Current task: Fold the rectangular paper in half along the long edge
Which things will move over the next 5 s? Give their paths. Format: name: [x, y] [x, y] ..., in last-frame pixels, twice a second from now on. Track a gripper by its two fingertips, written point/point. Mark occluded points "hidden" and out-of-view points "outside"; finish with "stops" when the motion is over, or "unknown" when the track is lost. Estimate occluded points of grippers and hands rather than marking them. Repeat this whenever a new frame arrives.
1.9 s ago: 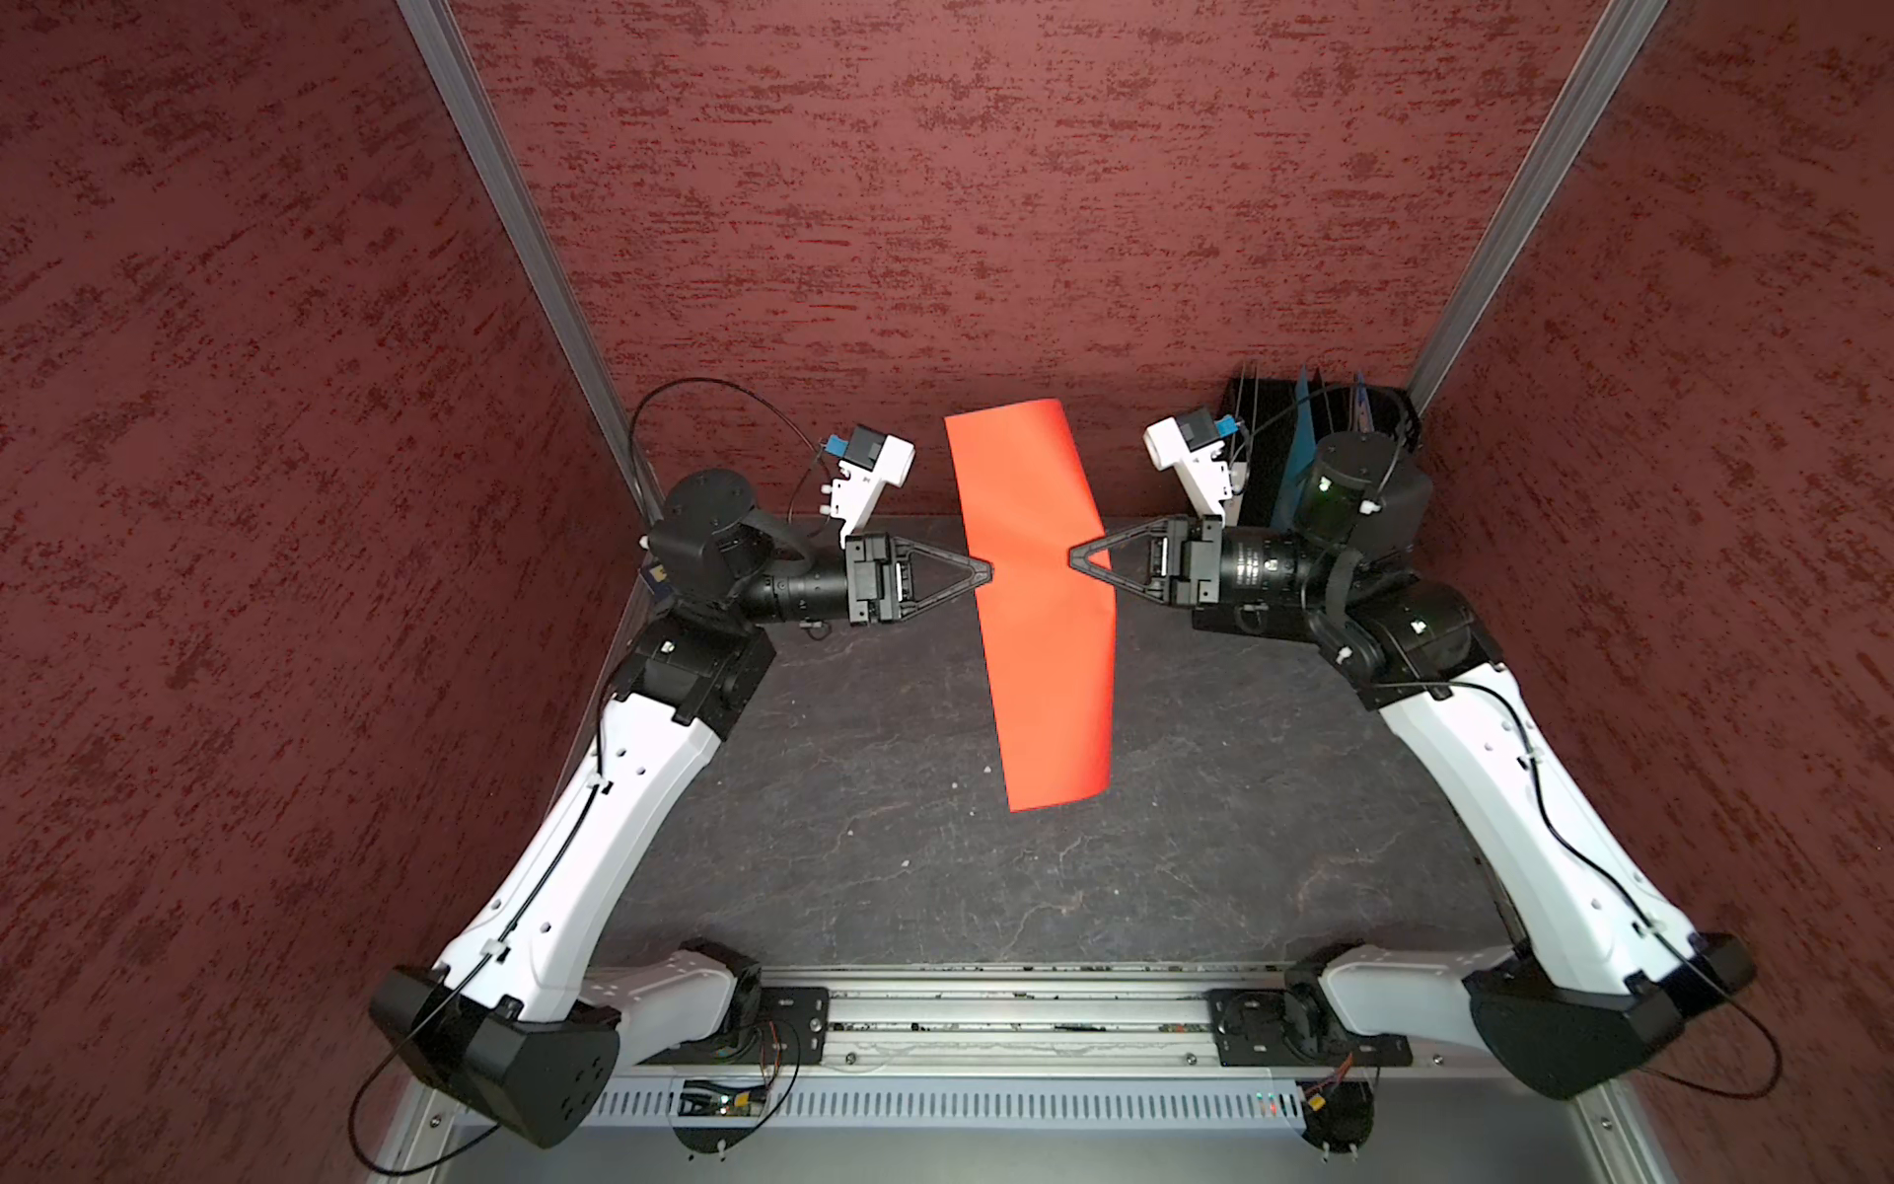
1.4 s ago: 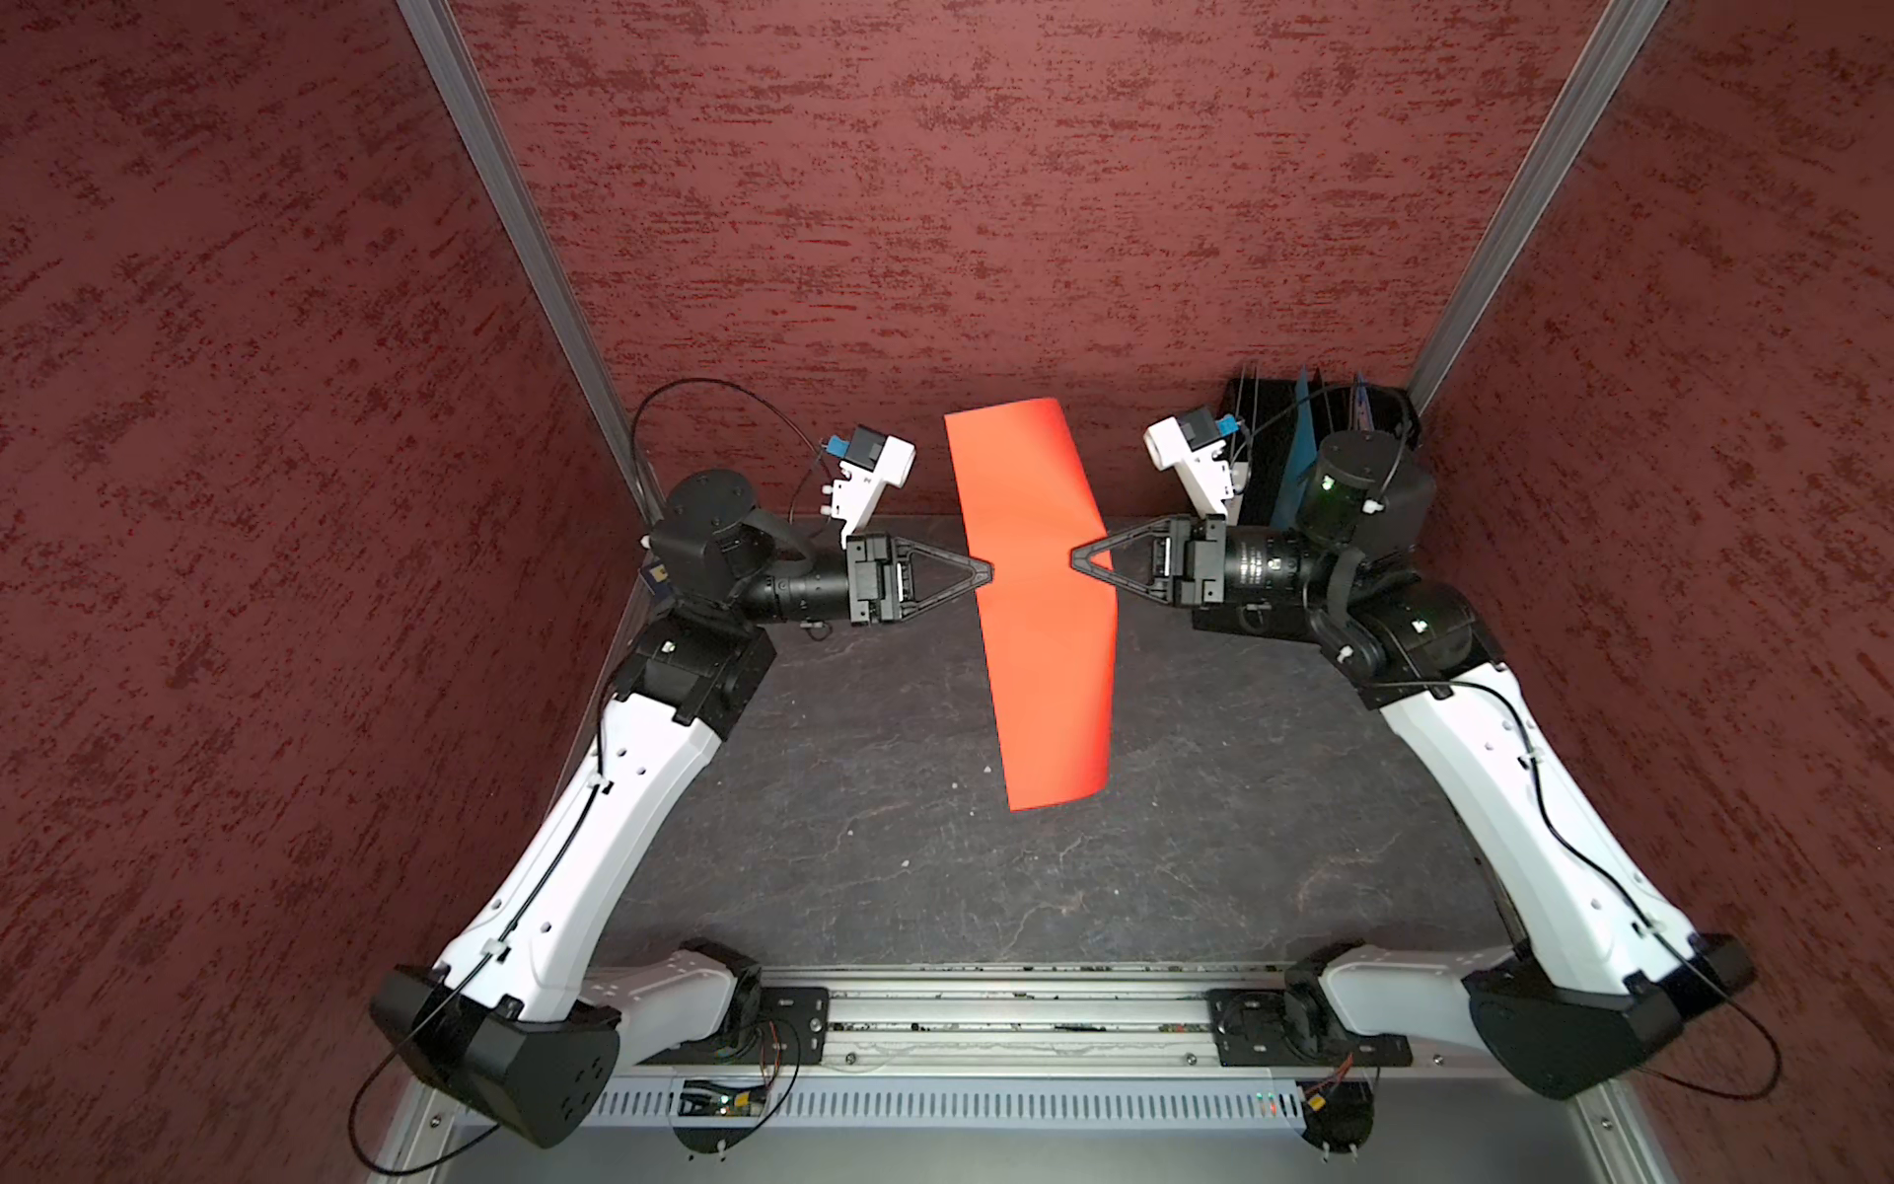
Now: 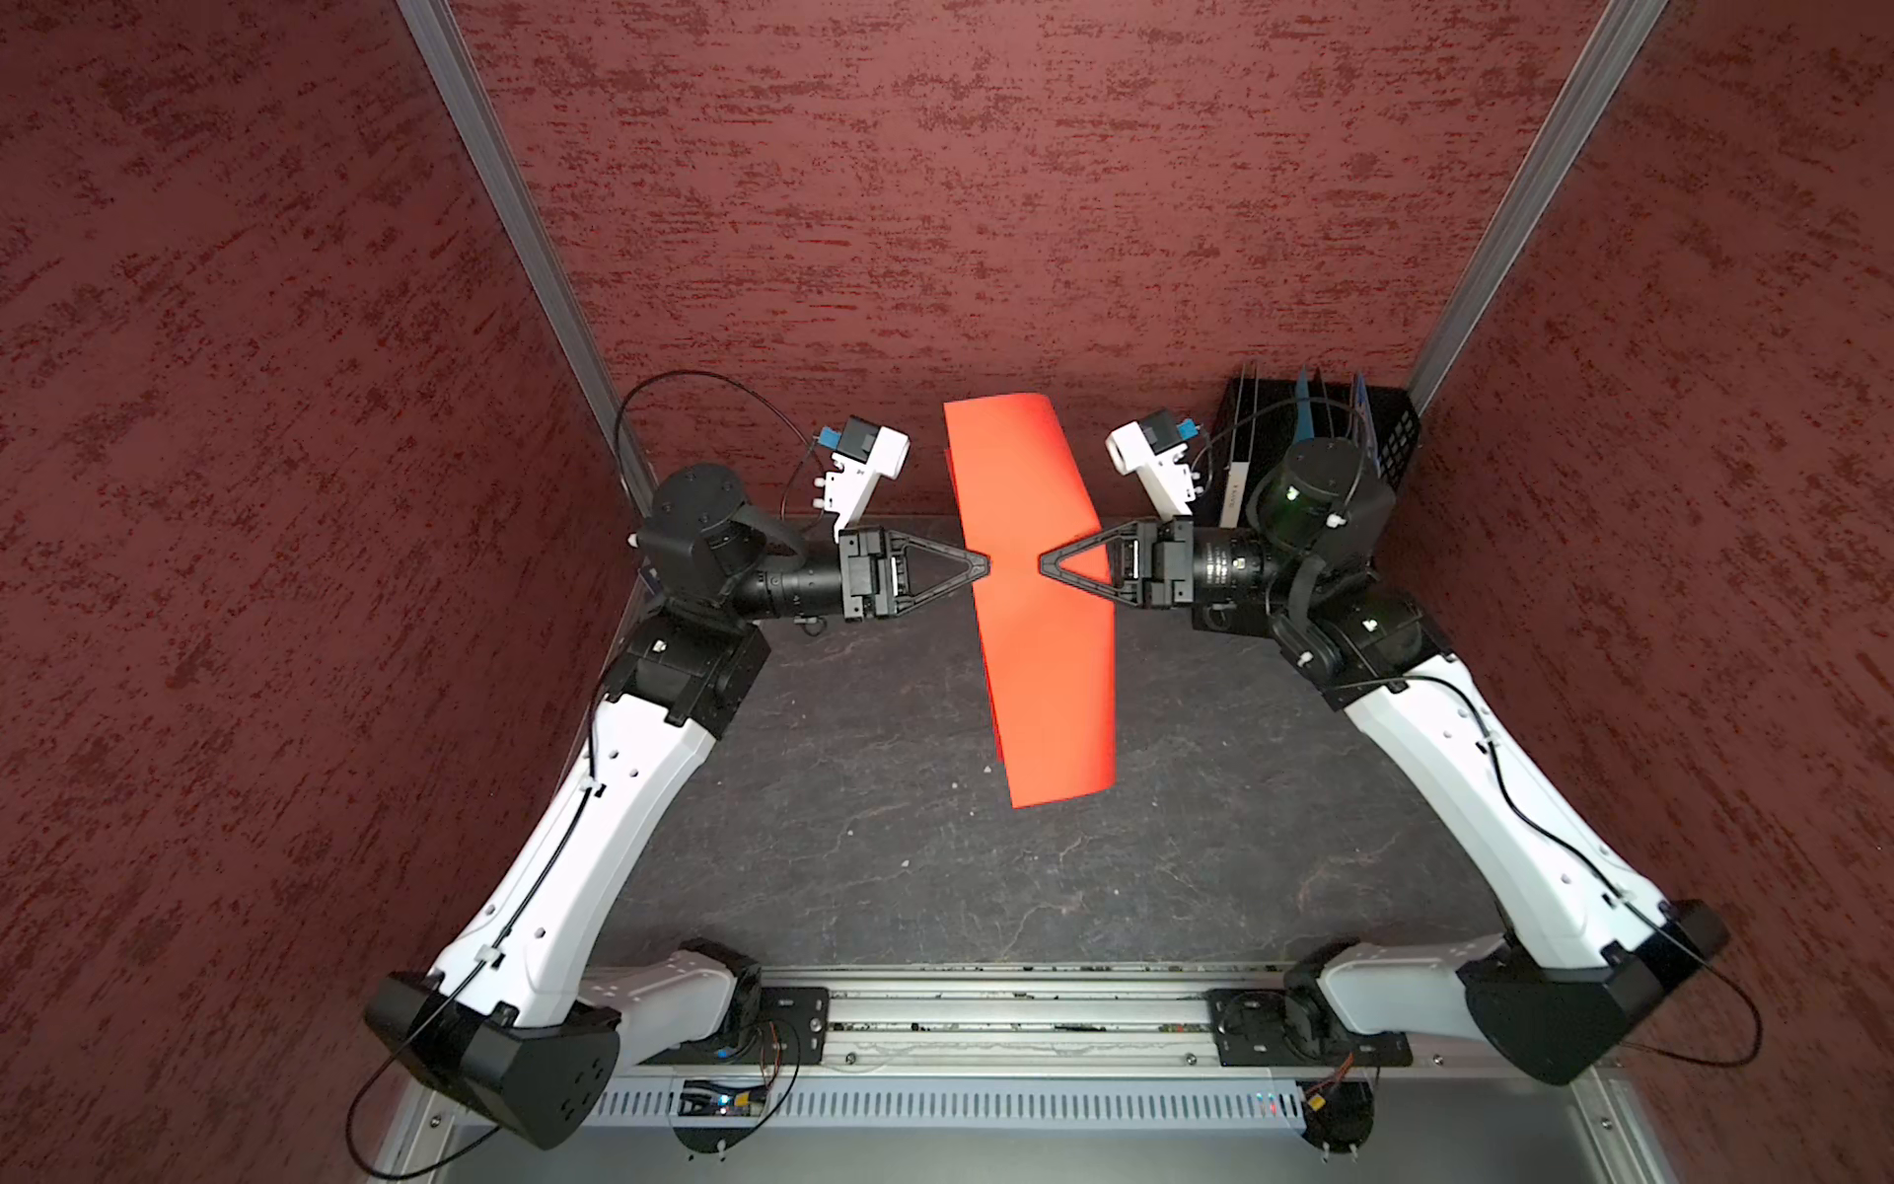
robot's left gripper: [984, 564]/[984, 564] [984, 562]/[985, 562] [989, 556]/[989, 556] [998, 558]/[998, 559] [1002, 559]/[1002, 559] [1021, 579]/[1021, 579] [1027, 582]/[1026, 582] stops
robot's right gripper: [1041, 563]/[1040, 564] [1040, 563]/[1040, 563] [1030, 561]/[1030, 561] [1026, 556]/[1026, 556] [1027, 562]/[1025, 562] [1056, 561]/[1053, 554] [1051, 562]/[1051, 561] [1069, 553]/[1069, 553] [1089, 529]/[1089, 528] [1097, 506]/[1097, 506] [1092, 478]/[1092, 478]

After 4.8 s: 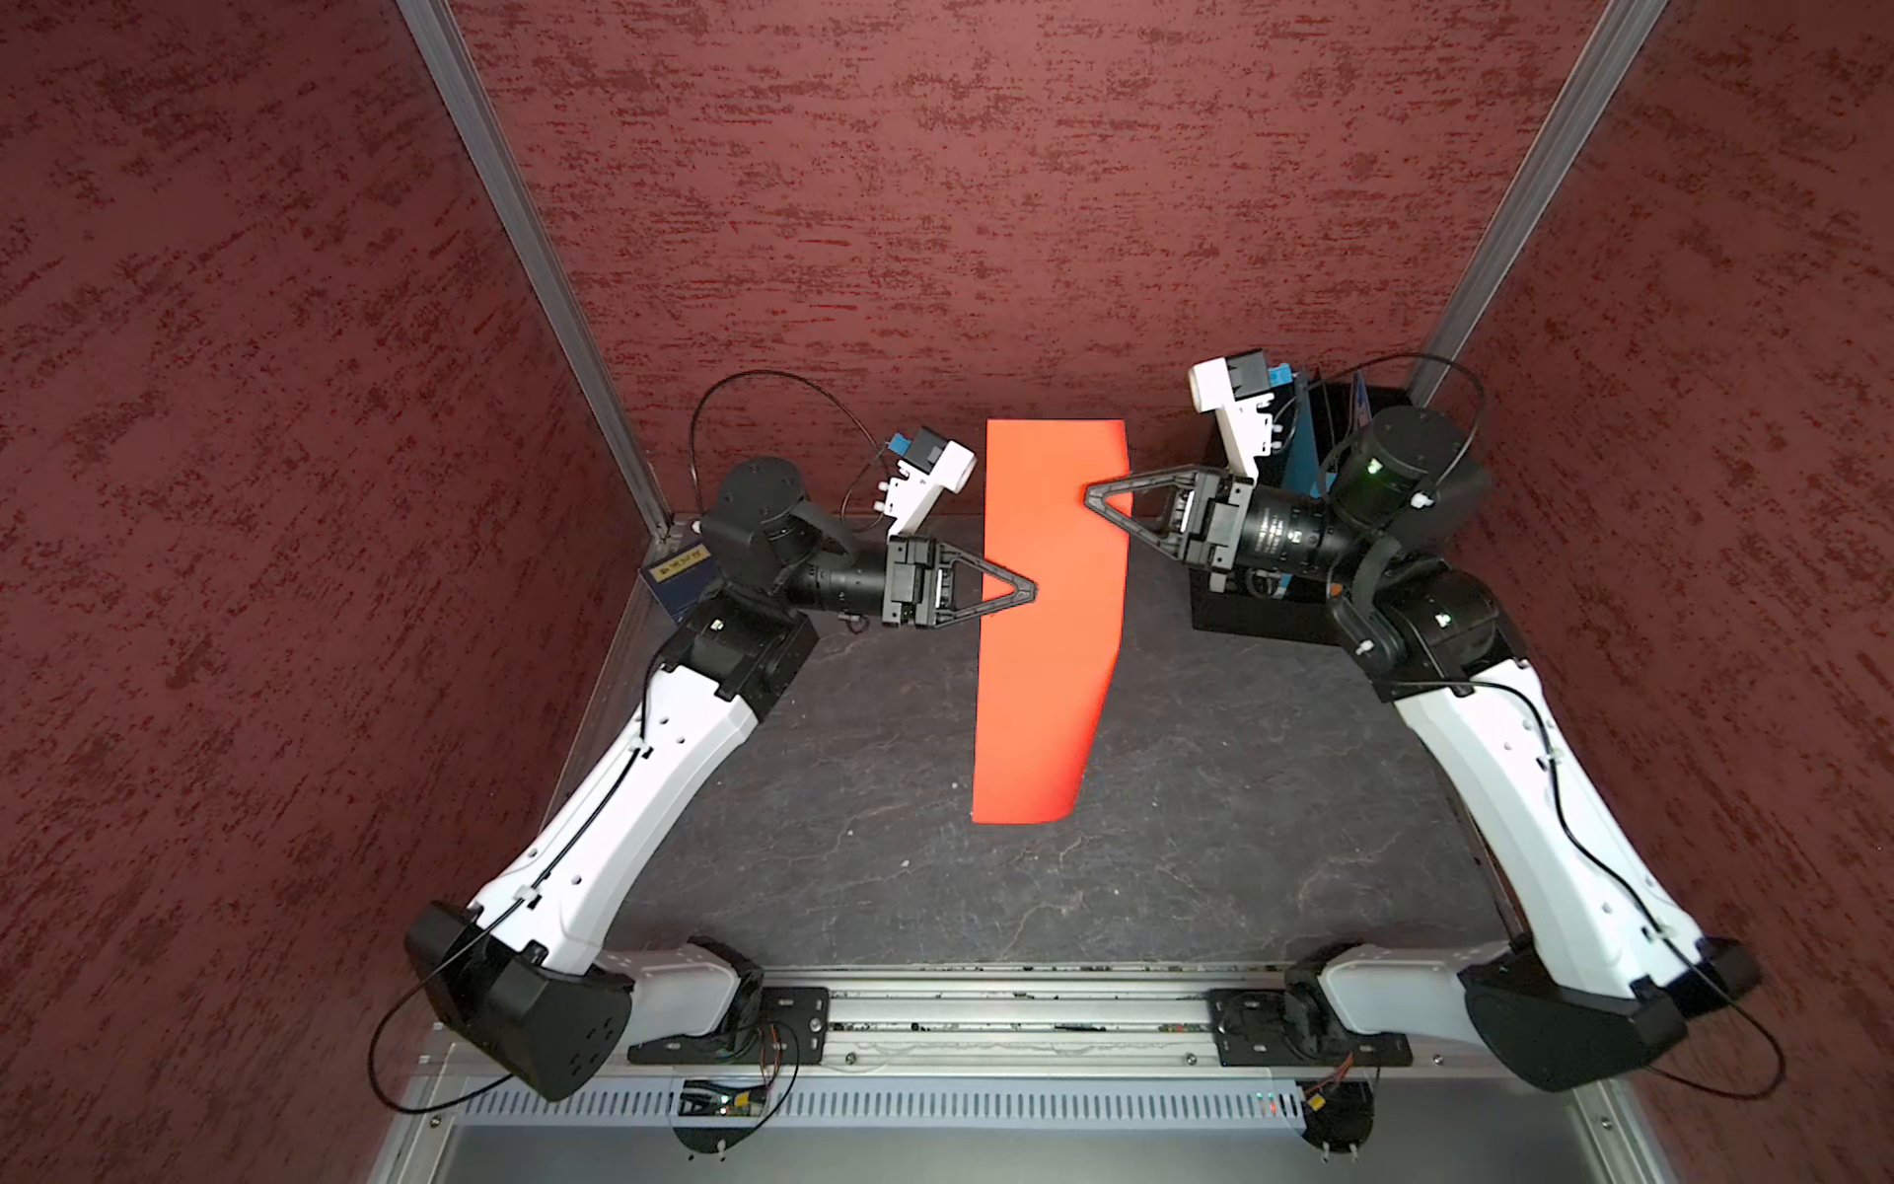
red paper sheet: [1048, 610] [1048, 613] [1048, 612] [1048, 604] [1053, 574] [1056, 554] [1058, 552] [1065, 548] [1066, 552] [1071, 555] [1082, 533]
robot's left gripper: [1031, 592]/[1031, 592] [1030, 594]/[1030, 594] [1030, 593]/[1029, 593] [1030, 593]/[1030, 593] [1025, 550]/[1025, 550] [1038, 536]/[1038, 536] [1042, 532]/[1042, 532] [1046, 526]/[1046, 526] [1048, 535]/[1048, 535] [1055, 541]/[1055, 541] [1057, 557]/[1056, 557]
robot's right gripper: [1090, 491]/[1090, 490] [1095, 464]/[1095, 463] [1092, 443]/[1091, 442] [1095, 434]/[1095, 434] [1093, 480]/[1090, 482] [1120, 512]/[1111, 512] [1102, 518]/[1096, 519] [1074, 538]/[1073, 538] [1071, 540]/[1070, 541] [1072, 538]/[1072, 538] [1088, 513]/[1088, 513]

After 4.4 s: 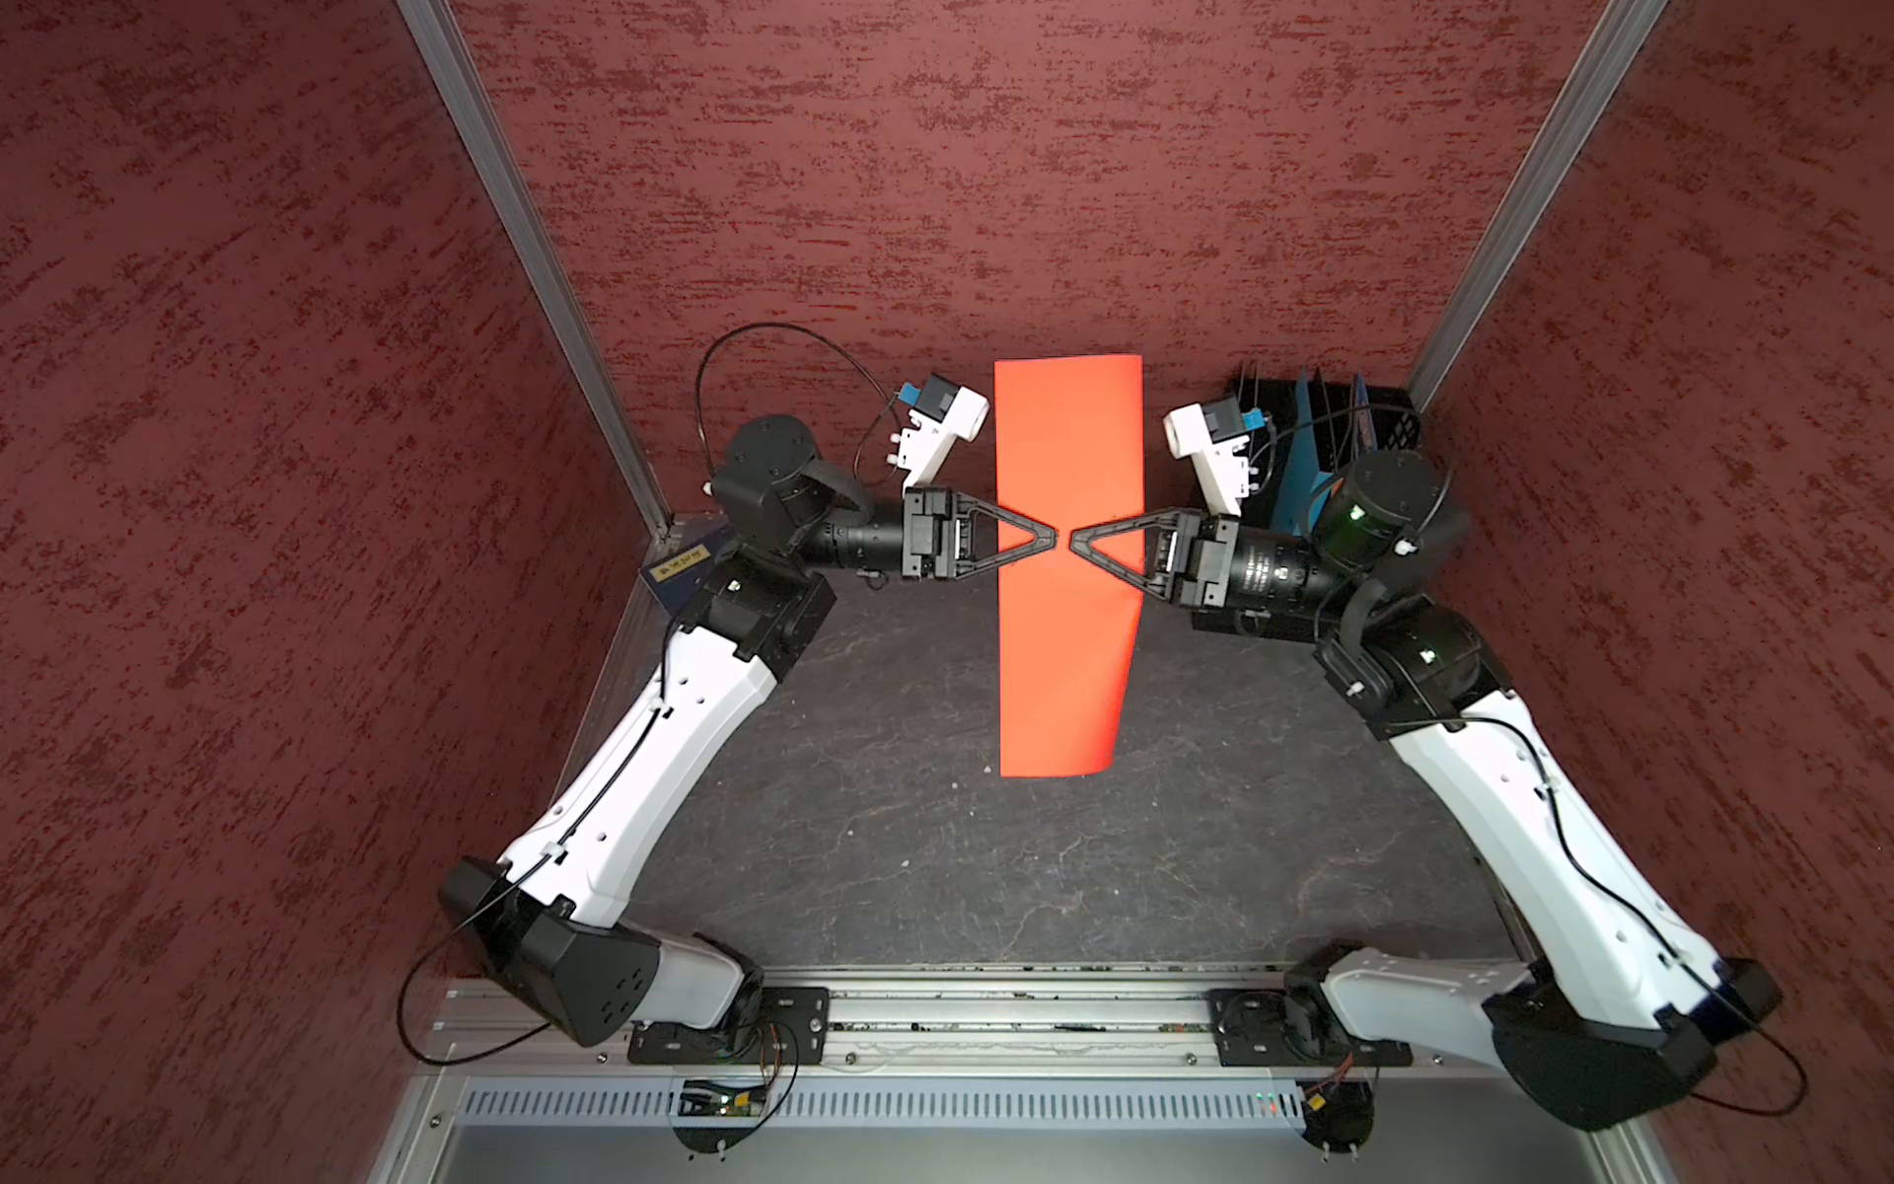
red paper sheet: [1068, 559] [1079, 537] [1087, 524] [1091, 523] [1095, 524] [1096, 530] [1099, 530] [1097, 519] stops
robot's left gripper: [1052, 538]/[1052, 538] [1059, 554]/[1058, 555] [1048, 563]/[1047, 564] [1049, 564]/[1048, 565] [1056, 563]/[1056, 564] [1069, 576]/[1069, 576] [1073, 574]/[1073, 574] [1072, 565]/[1072, 565] stops
robot's right gripper: [1072, 539]/[1072, 539] [1081, 522]/[1081, 522] [1098, 500]/[1098, 500] [1098, 502]/[1098, 502] [1099, 512]/[1099, 512] [1102, 516]/[1102, 516] [1103, 517]/[1103, 517] [1109, 532]/[1105, 531] [1102, 566]/[1100, 566] [1103, 576]/[1103, 576] [1113, 584]/[1113, 583]

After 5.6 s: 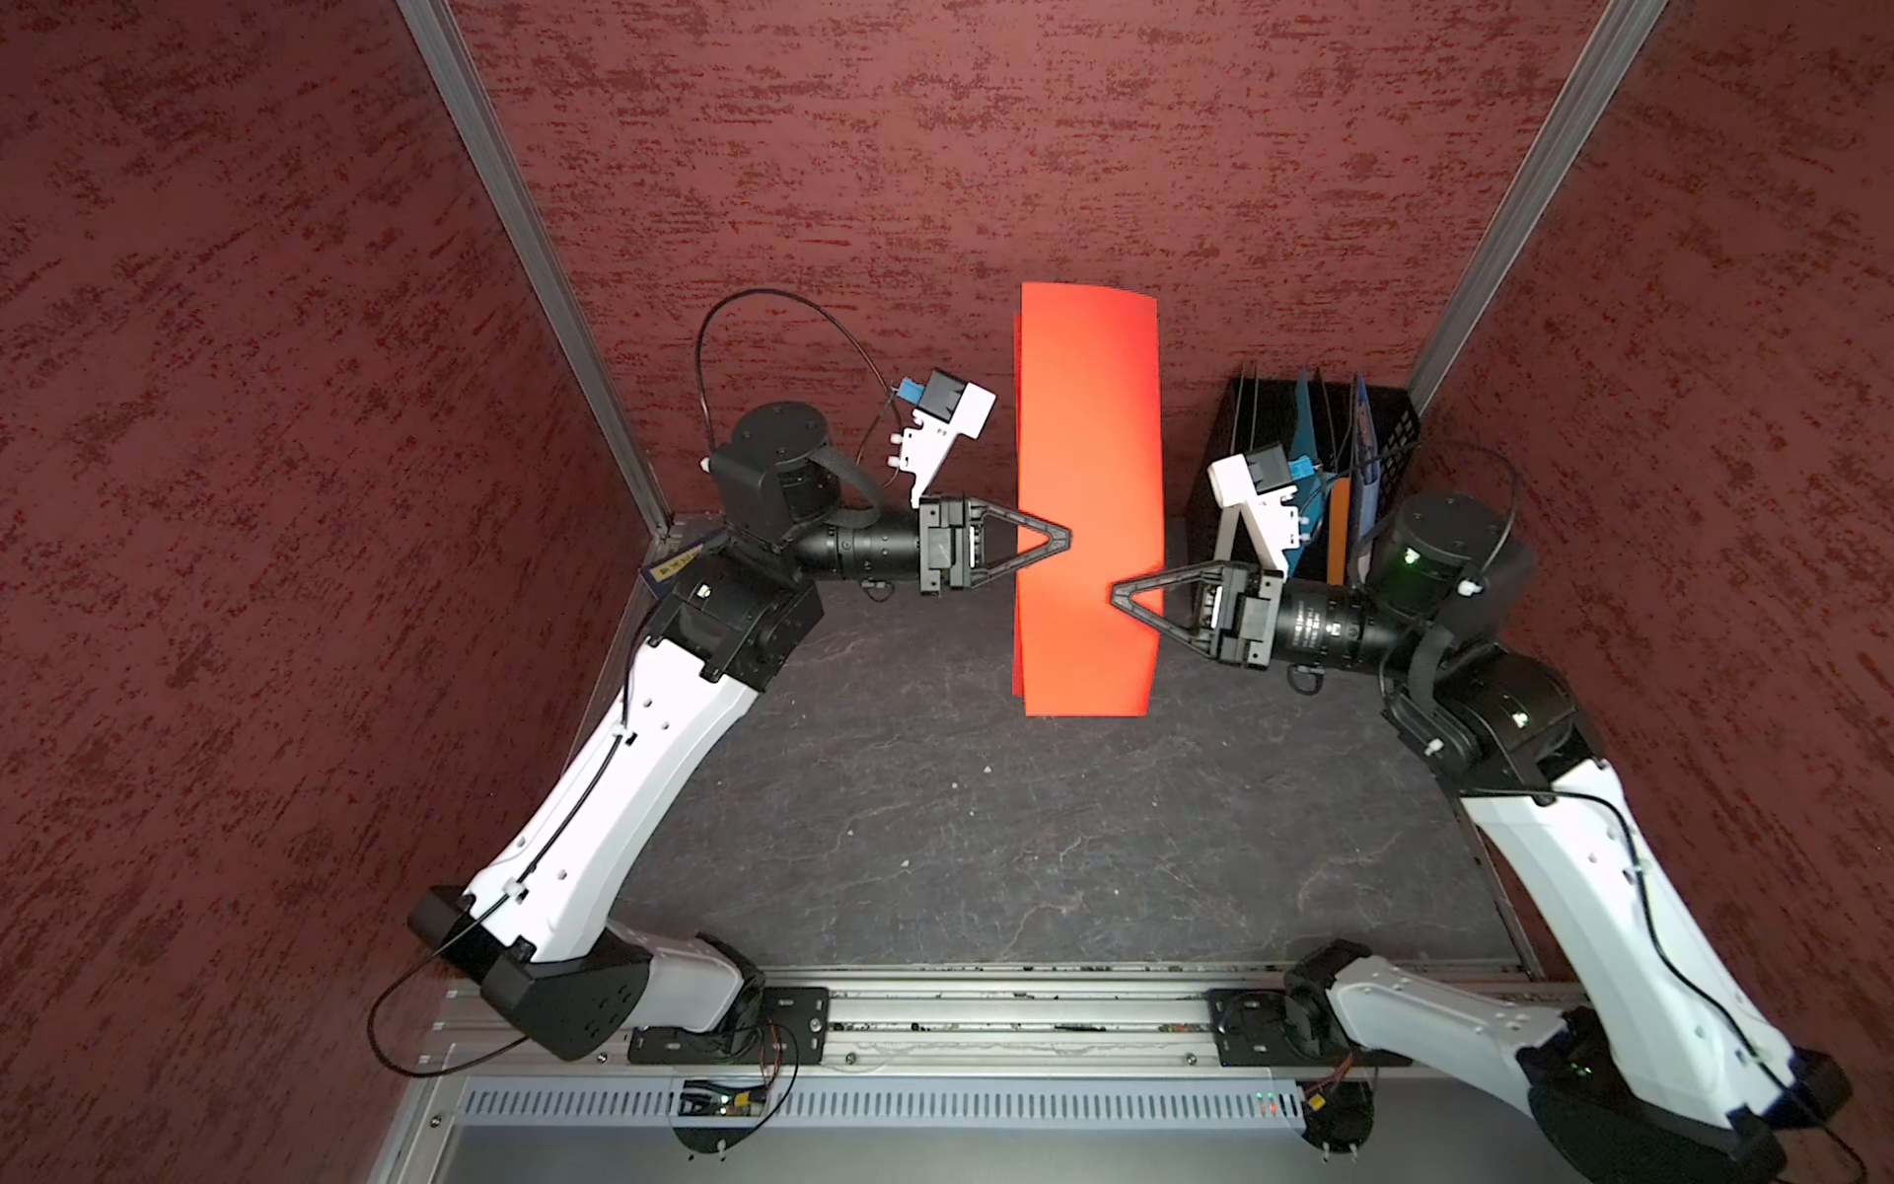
red paper sheet: [1086, 497] [1089, 491] [1092, 485] [1099, 469] [1103, 453] [1100, 445] [1099, 456] [1104, 457] [1104, 460] [1102, 472] [1103, 479]
robot's left gripper: [1065, 538]/[1066, 538] [1068, 527]/[1069, 527] [1069, 524]/[1069, 525] [1075, 503]/[1075, 503] [1077, 495]/[1077, 495] [1077, 491]/[1078, 492] [1079, 503]/[1079, 504] [1077, 508]/[1077, 508] [1077, 509]/[1078, 510] [1077, 518]/[1078, 518] [1077, 535]/[1077, 535]
robot's right gripper: [1112, 595]/[1112, 594] [1112, 612]/[1111, 611] [1114, 624]/[1113, 623] [1120, 639]/[1118, 638] [1125, 643]/[1121, 640] [1124, 643]/[1119, 638] [1106, 608]/[1106, 608] [1123, 589]/[1122, 588] [1147, 553]/[1145, 550] [1146, 522]/[1140, 518] [1149, 477]/[1148, 476]

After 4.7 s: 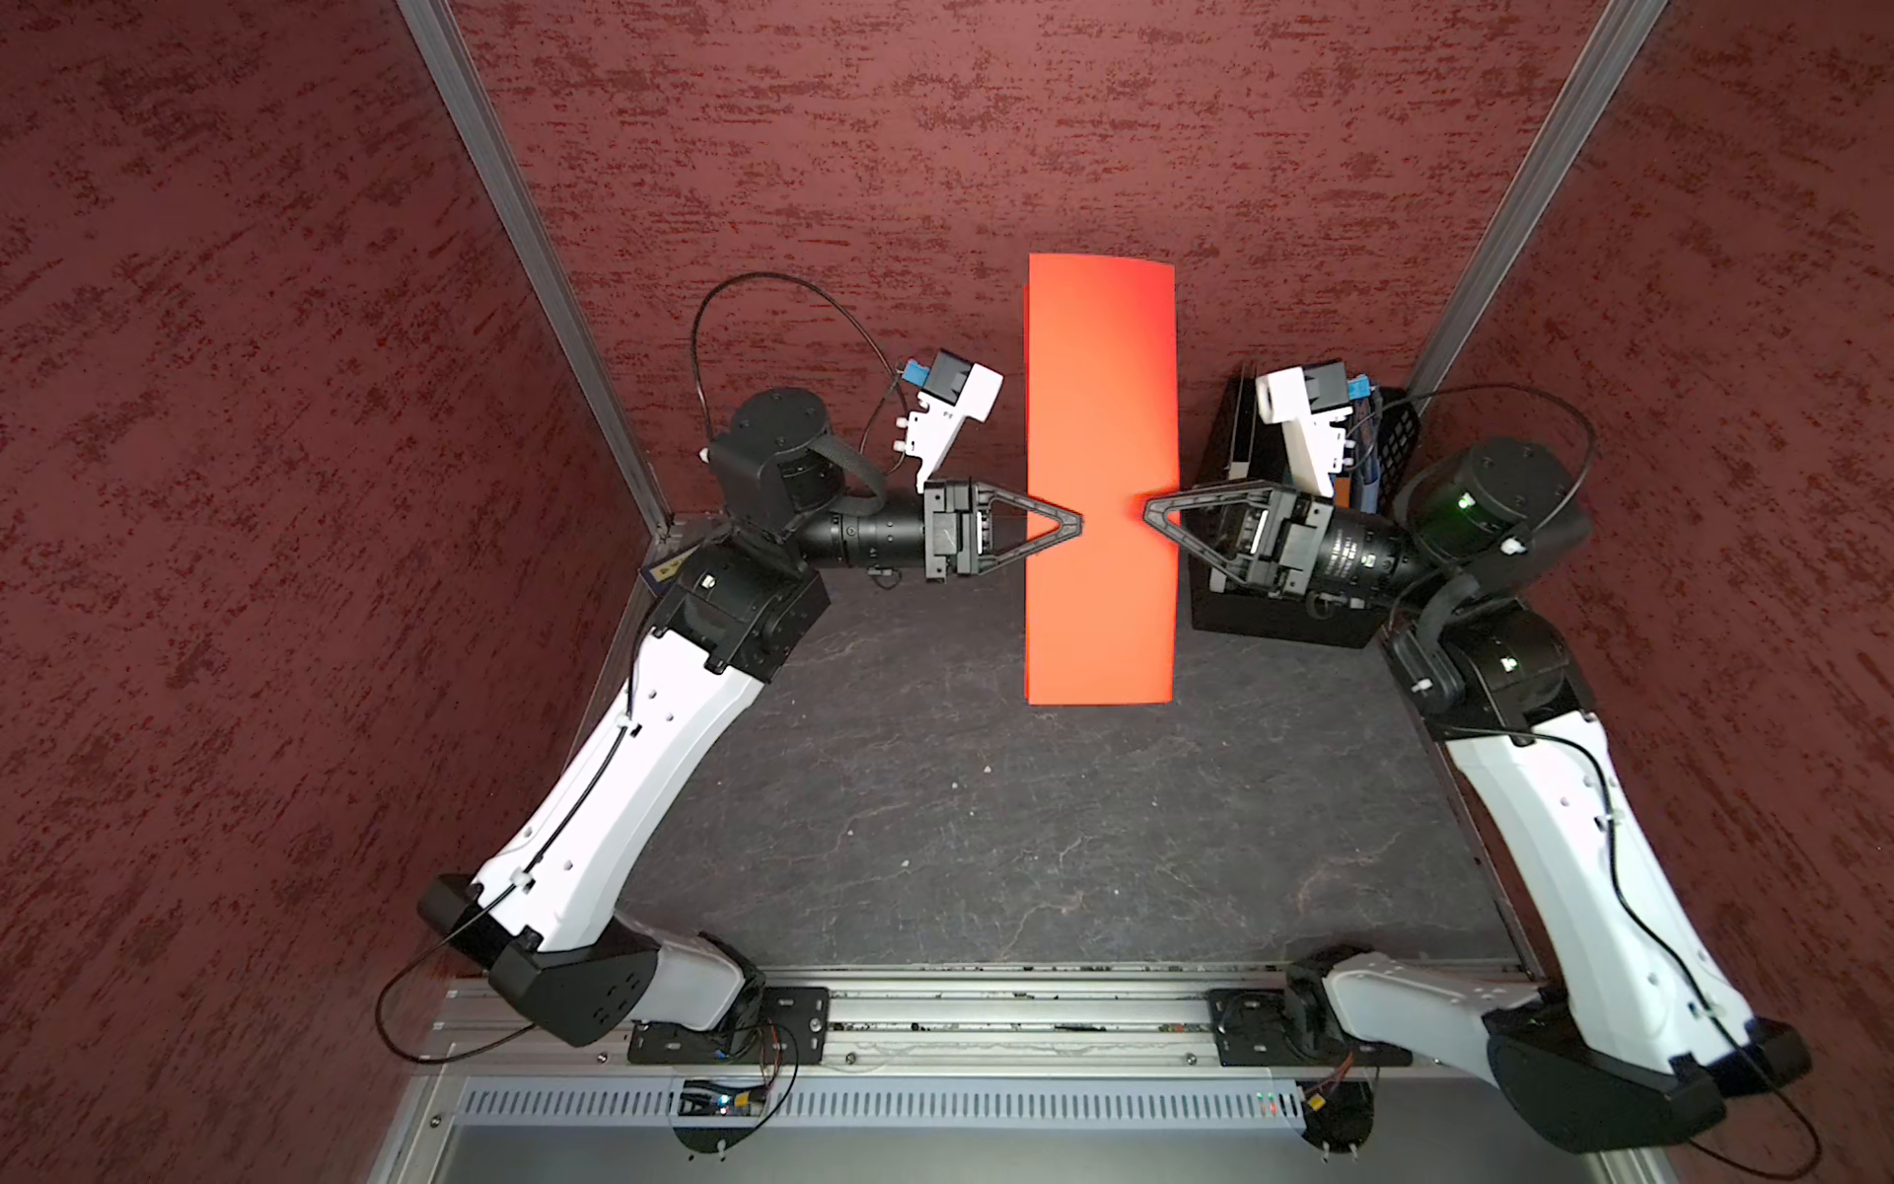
red paper sheet: [1101, 477] [1104, 480] [1099, 494] [1093, 508] [984, 659] [1027, 656] [1025, 727] [1027, 767] stops
robot's left gripper: [1077, 524]/[1077, 524] [1074, 536]/[1074, 536] [1073, 536]/[1074, 537] [981, 533]/[1010, 539] [751, 560]/[810, 536] [747, 588]/[804, 556] [749, 605]/[806, 573] [744, 607]/[800, 569] [730, 662]/[795, 625] [726, 699]/[796, 684] [739, 681]/[806, 674]
robot's right gripper: [1149, 505]/[1143, 501] [1158, 464]/[1151, 460] [1159, 459]/[1159, 459] [1182, 458]/[1182, 458] [973, 640]/[974, 640] [1020, 621]/[1020, 621] [1005, 720]/[1005, 719] [962, 780]/[990, 745] [1035, 661]/[1115, 632] [1228, 682]/[1309, 684] [1209, 660]/[1279, 664]

